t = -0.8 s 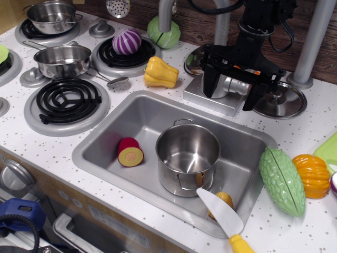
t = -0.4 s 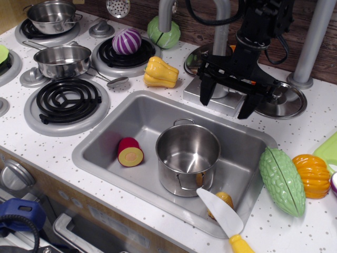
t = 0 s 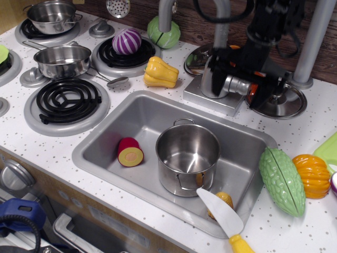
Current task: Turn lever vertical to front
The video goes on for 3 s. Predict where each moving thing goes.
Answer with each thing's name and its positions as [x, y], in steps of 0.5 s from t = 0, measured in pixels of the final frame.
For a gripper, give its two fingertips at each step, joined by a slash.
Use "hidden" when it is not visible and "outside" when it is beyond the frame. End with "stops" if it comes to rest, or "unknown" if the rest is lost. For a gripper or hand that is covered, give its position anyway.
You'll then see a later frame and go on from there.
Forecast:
silver faucet lever: [247, 73] [247, 73] [247, 73] [246, 74] [244, 79] [241, 86] [239, 91]
black robot gripper: [216, 94]/[253, 108] [226, 70]/[261, 83] [233, 62]/[265, 75] [239, 61]/[261, 70] [236, 72]/[255, 77] [230, 86]/[250, 91] [227, 97]/[247, 102]

